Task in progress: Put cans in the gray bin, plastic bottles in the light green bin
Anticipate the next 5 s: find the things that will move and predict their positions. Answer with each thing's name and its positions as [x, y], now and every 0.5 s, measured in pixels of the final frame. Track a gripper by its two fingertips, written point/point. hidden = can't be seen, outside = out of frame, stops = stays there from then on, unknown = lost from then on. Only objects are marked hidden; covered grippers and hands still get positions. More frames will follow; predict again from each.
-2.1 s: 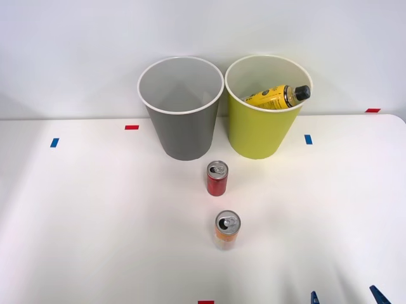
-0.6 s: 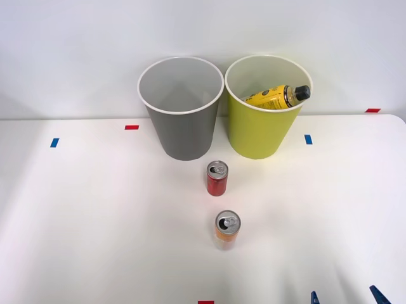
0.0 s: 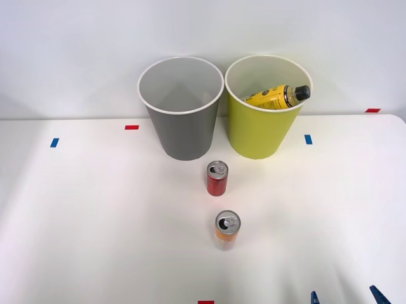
orange and white can: [227, 231] [227, 231] [227, 231] [227, 231] [227, 231] [227, 231] [227, 231] [227, 231] [226, 229] [220, 216] [205, 184]
robot's right gripper: [317, 295]/[371, 290] [317, 295]/[371, 290] [316, 297]/[369, 291] outside/[332, 284] [254, 297]/[296, 265] [230, 272]/[269, 242] [204, 245]/[240, 217] [195, 230]/[229, 207] [213, 217]/[219, 213] [215, 209]/[215, 208] [201, 180]/[202, 180]

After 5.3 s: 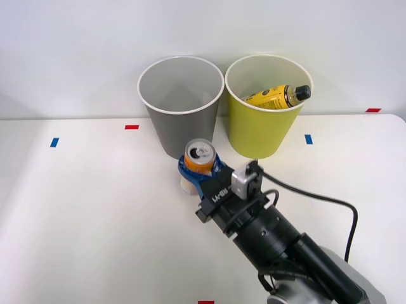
orange and white can: [197, 167] [183, 114] [171, 69] [165, 44] [168, 40] hidden hidden hidden hidden hidden hidden
robot's right gripper: [188, 153]/[189, 153] [171, 89]/[172, 89] [161, 46]/[162, 46] [157, 21]/[158, 21] [161, 21]/[164, 21] [135, 28]/[171, 21] [167, 53]/[202, 41] [216, 111]/[252, 96] [257, 170]/[294, 155] [290, 209]/[329, 198] [303, 225]/[343, 218]

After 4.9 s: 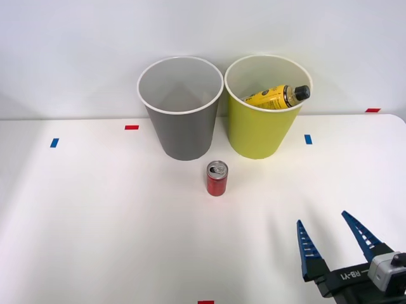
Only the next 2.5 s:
robot's right gripper: [302, 223]/[343, 215] [298, 239]/[338, 233] [305, 276]/[349, 268] [313, 295]/[358, 288] stops

